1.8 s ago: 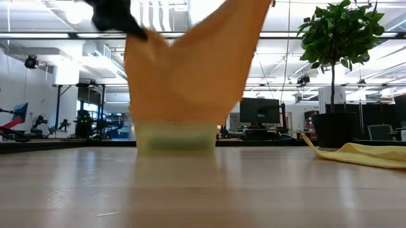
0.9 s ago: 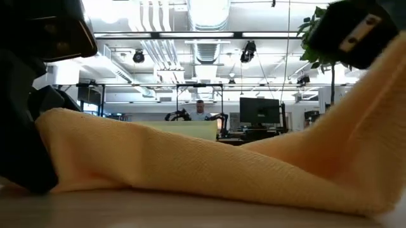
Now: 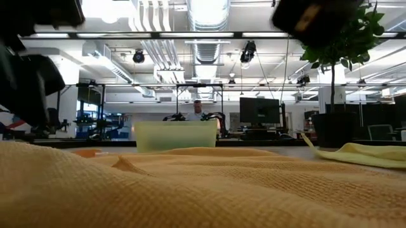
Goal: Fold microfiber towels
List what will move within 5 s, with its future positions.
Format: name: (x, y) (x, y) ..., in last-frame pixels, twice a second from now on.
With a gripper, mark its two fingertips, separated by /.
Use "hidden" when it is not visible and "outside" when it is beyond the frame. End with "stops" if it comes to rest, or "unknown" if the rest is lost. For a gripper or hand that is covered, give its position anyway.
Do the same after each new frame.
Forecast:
orange microfiber towel: (203, 187) (203, 187) (216, 179) (213, 176) (210, 173) (211, 173) (214, 170) (214, 166) (211, 167) stops
robot's left gripper: (38, 121)/(1, 91) (131, 149)/(131, 149) (164, 170)/(164, 170) (155, 117)/(155, 117) (126, 137)/(113, 131) (147, 152)/(134, 148) (149, 154)/(148, 154) (158, 125)/(158, 124) (150, 133)/(148, 132) (144, 137)/(140, 135) (148, 122)/(148, 122)
robot's right gripper: outside/(318, 4) (236, 34)/(233, 52) (238, 28)/(238, 47) (210, 86)/(216, 92) (211, 106)/(216, 112) (217, 107)/(221, 112) (229, 115)/(233, 121) (201, 115)/(205, 121) (192, 149)/(198, 154) (188, 154)/(194, 158) (189, 155)/(195, 159)

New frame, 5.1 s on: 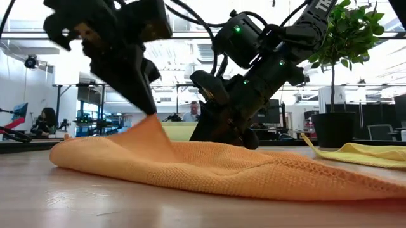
orange microfiber towel: (209, 167) (182, 159) (178, 161) (189, 171) (201, 182) (203, 184) (203, 167) (208, 150) (213, 141) (202, 135) (207, 139)
robot's left gripper: (152, 114)/(152, 114) (85, 61)/(85, 61) outside outside outside outside outside outside outside outside (71, 92)/(71, 92)
robot's right gripper: (191, 156)/(196, 160) (198, 159)/(204, 163) (200, 121)/(206, 126) (251, 40)/(249, 49) outside outside outside outside (397, 52)/(397, 53) (347, 91)/(347, 91) (316, 91)/(316, 91)

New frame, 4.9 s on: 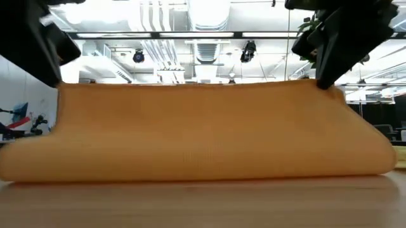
orange microfiber towel: (200, 136) (235, 151) (235, 151) (235, 151) (235, 151) (235, 151) (236, 151) (235, 150) (223, 146) (205, 145) (198, 148)
robot's left gripper: (59, 84)/(59, 84) (111, 96)/(111, 96) (139, 125)/(139, 124) (127, 160)/(127, 160) (135, 150)/(135, 150) (138, 145)/(138, 145) (148, 145)/(149, 144) (139, 150)/(139, 150) (137, 123)/(137, 123) (121, 115)/(121, 115) (128, 117)/(128, 117)
robot's right gripper: (320, 89)/(320, 89) (294, 95)/(294, 95) (292, 95)/(292, 95) (292, 95)/(292, 95) (292, 95)/(292, 95) (294, 97)/(294, 97) (294, 97)/(294, 97) (294, 97)/(294, 97) (290, 95)/(290, 95) (267, 109)/(267, 109) (263, 126)/(263, 126)

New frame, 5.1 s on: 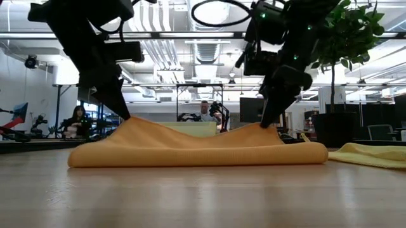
orange microfiber towel: (197, 149) (197, 152) (199, 155) (199, 155) (199, 155) (199, 155) (200, 157) (209, 166) (218, 183) (216, 182) (214, 180)
robot's left gripper: (128, 117)/(128, 117) (121, 131)/(121, 131) (132, 108)/(134, 109) (159, 43)/(163, 34) (135, 36)/(131, 15) (141, 138)/(145, 135) (135, 158)/(136, 158) (139, 182)/(140, 182) (229, 70)/(229, 70) (254, 114)/(254, 114) (277, 139)/(277, 139)
robot's right gripper: (263, 128)/(263, 128) (260, 133)/(260, 133) (250, 96)/(252, 98) (251, 58)/(253, 63) (277, 69)/(277, 76) (297, 71)/(297, 80) (309, 64)/(308, 74) (310, 65)/(308, 74) (331, 59)/(327, 69) outside outside

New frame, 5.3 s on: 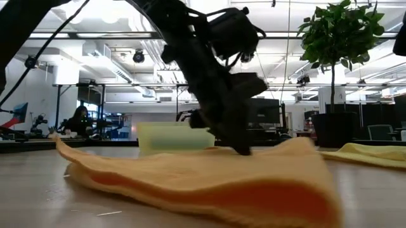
orange microfiber towel: (213, 179) (201, 172) (193, 168) (193, 168) (193, 168) (193, 168) (191, 169) (190, 169) (187, 161) (172, 132) (151, 151)
robot's left gripper: (245, 158)/(245, 158) (186, 142)/(187, 142) (165, 54)/(165, 54) outside (68, 106)/(43, 106) (113, 182)/(71, 203) (90, 196)/(87, 197) (95, 191)/(92, 193) (98, 186)/(95, 187) (59, 106)/(59, 106) (55, 64)/(55, 64)
robot's right gripper: outside (367, 36)/(364, 45) (308, 32)/(307, 39) (311, 34)/(309, 40) (319, 33)/(317, 40) (349, 26)/(345, 35) (323, 30)/(314, 38) (339, 137)/(290, 120) (312, 191)/(284, 176) (342, 84)/(342, 84) (307, 46)/(307, 46)

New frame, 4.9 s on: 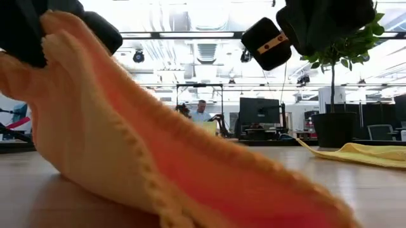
orange microfiber towel: (149, 151) (159, 152) (164, 118) (145, 124) (141, 132) (158, 132) (168, 137) (174, 140) (174, 138) (180, 137) (183, 138)
robot's left gripper: (51, 63)/(51, 63) (69, 85)/(69, 85) (105, 76)/(105, 76) (115, 72)/(115, 72) (124, 103)/(124, 103) (152, 99)/(152, 99) (161, 115)/(161, 115) (163, 145)/(163, 145) (172, 121)/(172, 121) (174, 117)/(174, 117) (175, 117)/(175, 117)
robot's right gripper: (316, 47)/(316, 47) (295, 47)/(295, 47) (227, 119)/(227, 119) (221, 164)/(221, 164) (211, 95)/(211, 95) (194, 76)/(194, 78) (180, 33)/(185, 58) (198, 38)/(202, 61) (194, 57)/(200, 74) (181, 48)/(190, 58) (174, 81)/(182, 83)

